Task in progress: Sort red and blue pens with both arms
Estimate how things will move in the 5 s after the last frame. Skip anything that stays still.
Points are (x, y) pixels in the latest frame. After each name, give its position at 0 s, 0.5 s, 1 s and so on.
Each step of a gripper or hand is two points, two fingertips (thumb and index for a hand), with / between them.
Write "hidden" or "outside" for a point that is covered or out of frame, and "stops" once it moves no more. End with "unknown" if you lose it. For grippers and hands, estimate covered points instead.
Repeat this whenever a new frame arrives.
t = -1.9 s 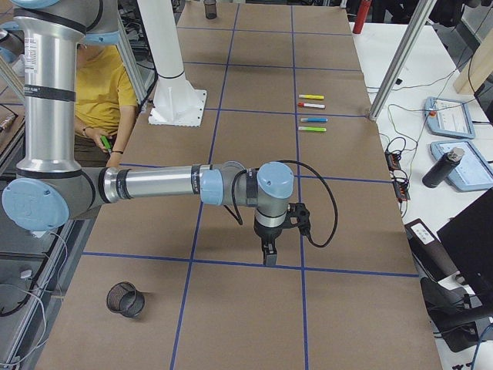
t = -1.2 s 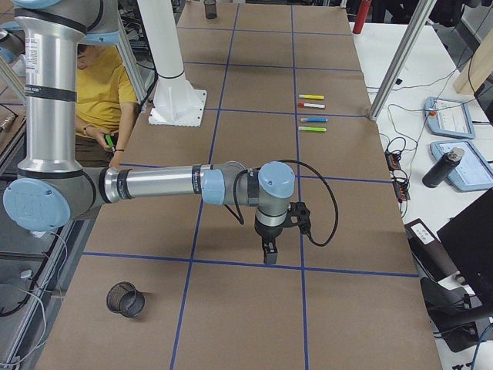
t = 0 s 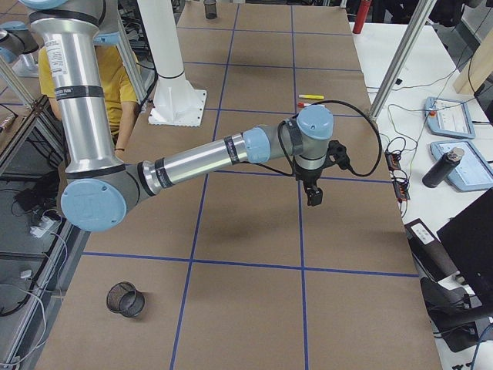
hand on the left: outside outside outside outside (72, 133)/(69, 139) (64, 124)/(59, 130) (56, 116)/(50, 123) (59, 123)/(56, 130) (57, 114)/(53, 118) (103, 130)/(102, 141) (110, 129)/(109, 140)
hand on the right: outside (89, 150)/(86, 159) (96, 146)/(93, 157) (103, 142)/(100, 154) (111, 138)/(107, 151) (112, 137)/(109, 151) (112, 137)/(109, 151) (112, 137)/(109, 151) (112, 137)/(109, 151) (110, 157)/(112, 168) (110, 160)/(111, 170)
robot's left gripper: outside (294, 0)/(290, 4) (294, 20)/(289, 23) (297, 44)/(293, 48) (304, 62)/(301, 67) (310, 72)/(309, 79) (313, 85)/(313, 95) (311, 93)/(310, 103) (307, 99)/(306, 107) stops
robot's right gripper: (299, 181)/(310, 203) (310, 158)/(319, 179) (308, 145)/(317, 164) (301, 139)/(307, 157) stops

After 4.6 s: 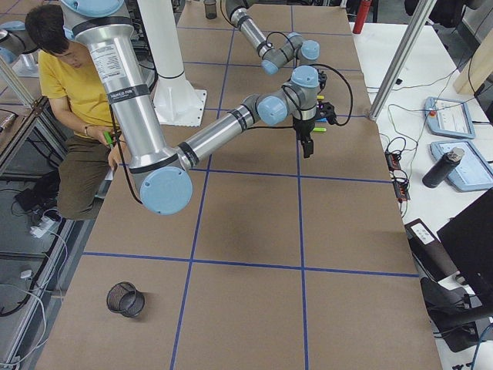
white pen with red cap: hidden hidden hidden hidden hidden (300, 61) (291, 31) hidden hidden hidden hidden
green-handled reacher stick: (117, 160) (111, 162) (105, 164) (94, 168) (84, 172) (73, 176) (73, 176) (72, 177) (70, 178) stops
hand on the left: (110, 133)/(110, 144) (110, 128)/(109, 139) (109, 123)/(108, 134) (108, 125)/(106, 135) (106, 126)/(104, 136) (104, 127)/(102, 136) stops
hand on the right: (110, 160)/(112, 170) (110, 160)/(111, 170) (110, 159)/(110, 170) (109, 152)/(106, 161) (108, 144)/(102, 153) (106, 137)/(99, 144) (106, 137)/(99, 144) (108, 138)/(101, 145) stops
robot's left gripper: (306, 102)/(305, 107) (305, 103)/(305, 106) (305, 103)/(305, 106) (306, 102)/(306, 104) (302, 89)/(302, 91) (291, 59)/(290, 61) (281, 32)/(281, 34) (280, 12)/(280, 13) outside outside outside

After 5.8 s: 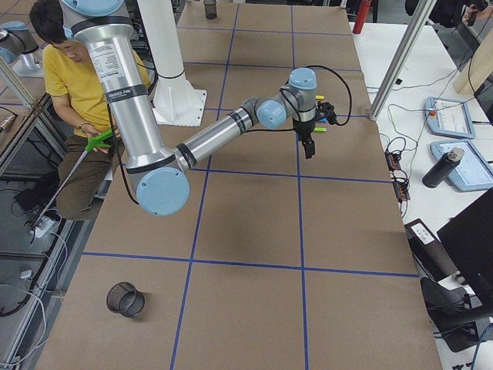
green-handled reacher stick: (68, 180) (69, 178) (71, 175) (71, 174) (71, 173) (83, 168) (95, 163) (93, 164) (90, 170) (87, 176) (84, 177)
hand on the left: (99, 133)/(95, 140) (100, 130)/(96, 139) (101, 128)/(97, 137) (100, 127)/(96, 136) (99, 126)/(95, 135) (99, 124)/(97, 134) (99, 123)/(99, 132) (93, 122)/(91, 131) stops
hand on the right: (102, 142)/(96, 150) (103, 139)/(97, 146) (104, 137)/(98, 143) (103, 136)/(97, 142) (101, 134)/(94, 141) (107, 136)/(101, 143) (111, 139)/(107, 145) (105, 139)/(100, 144) (98, 141)/(93, 148) (91, 143)/(85, 152) (86, 141)/(82, 151)
robot's left gripper: outside outside (205, 2)/(207, 1) (204, 4)/(206, 4) (202, 7)/(204, 7) (202, 7)/(204, 6) (200, 4)/(209, 1) outside outside outside outside

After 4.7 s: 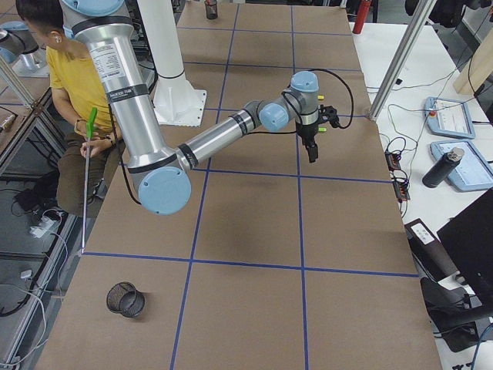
green-handled reacher stick: (86, 179) (83, 176) (80, 173) (84, 177) (87, 176) (86, 176) (81, 177) (83, 176) (90, 173) (95, 169) (93, 167)
hand on the left: (92, 127)/(90, 136) (92, 124)/(89, 133) (91, 121)/(88, 130) (97, 125)/(100, 132) (101, 124)/(104, 132) (102, 123)/(106, 131) (101, 122)/(104, 129) (101, 123)/(105, 129) (104, 125)/(107, 132) (103, 125)/(106, 133) (99, 122)/(101, 130)
hand on the right: (88, 143)/(82, 153) (85, 139)/(81, 149) (83, 135)/(80, 145) (88, 141)/(83, 150) (90, 147)/(84, 155) (90, 147)/(83, 156) (87, 142)/(80, 154) (88, 142)/(82, 155) (90, 146)/(86, 158) (92, 147)/(88, 159) (97, 131)/(93, 139)
robot's right gripper: (305, 145)/(312, 162) (304, 147)/(311, 163) (303, 147)/(310, 163) (302, 142)/(307, 158) (302, 122)/(304, 138) (309, 107)/(309, 120) (311, 102)/(312, 114) (307, 104)/(308, 116) (306, 115)/(306, 122) (304, 118)/(305, 123) (304, 119)/(304, 123)

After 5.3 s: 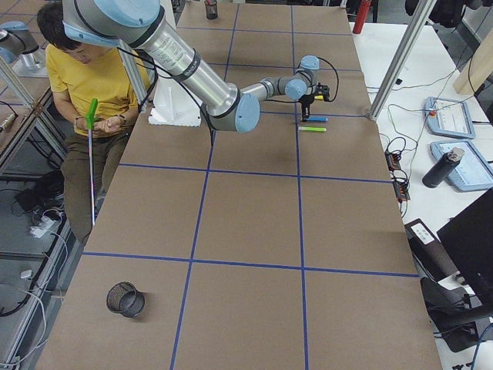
blue pen: (314, 119) (320, 118) (326, 116) (332, 114) (324, 137) (312, 166) (290, 204) (267, 241) (243, 272) (212, 278) (180, 284)
green-handled reacher stick: (92, 166) (86, 171) (81, 175) (76, 179) (69, 184) (69, 185) (83, 173) (97, 162) (109, 152) (112, 150) (115, 147)
hand on the left: (96, 120)/(99, 128) (98, 121)/(99, 129) (100, 122)/(100, 130) (102, 123)/(100, 131) (96, 122)/(96, 130) (94, 121)/(94, 130) (99, 121)/(101, 130) (104, 122)/(107, 131) (108, 122)/(112, 131) stops
hand on the right: (100, 123)/(96, 128) (97, 132)/(92, 137) (94, 141)/(88, 147) (91, 150)/(85, 156) (92, 150)/(88, 156) (93, 149)/(90, 157) (94, 149)/(91, 157) stops
robot's right gripper: (304, 119)/(304, 121) (307, 111)/(308, 113) (316, 107)/(317, 110) (318, 113)/(319, 116) (313, 131)/(312, 135) (302, 157)/(301, 161) (291, 201)/(290, 205) (263, 245)/(263, 250) (222, 276)/(222, 282) (183, 281)/(181, 287) (161, 273)/(158, 278)

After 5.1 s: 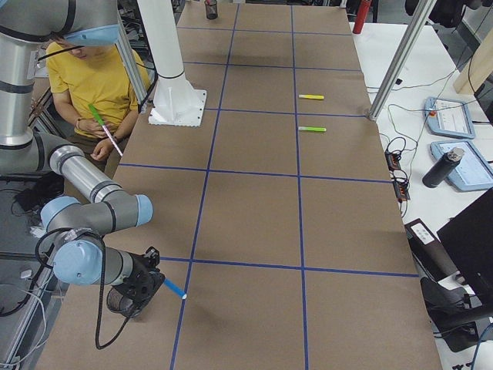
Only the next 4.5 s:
blue pen: (172, 286) (158, 276) (145, 267) (134, 266) (126, 274) (120, 281) (120, 287) (121, 291) (123, 295) (125, 299)
green-handled reacher stick: (116, 146) (112, 150) (109, 153) (107, 154) (106, 154) (104, 154) (103, 154) (104, 155) (106, 157) (108, 158)
hand on the right: (97, 149)/(92, 157) (98, 148)/(94, 156) (99, 146)/(96, 155) (100, 146)/(97, 155) (100, 146)/(98, 155) (101, 146)/(99, 155) stops
robot's right gripper: (158, 269)/(154, 274) (146, 254)/(142, 258) (140, 241)/(136, 244) (125, 245)/(120, 247) (117, 252)/(112, 254) (117, 261)/(112, 263) (116, 264)/(111, 267) (116, 273)/(111, 275) (121, 271)/(105, 280) (124, 278)/(100, 295)

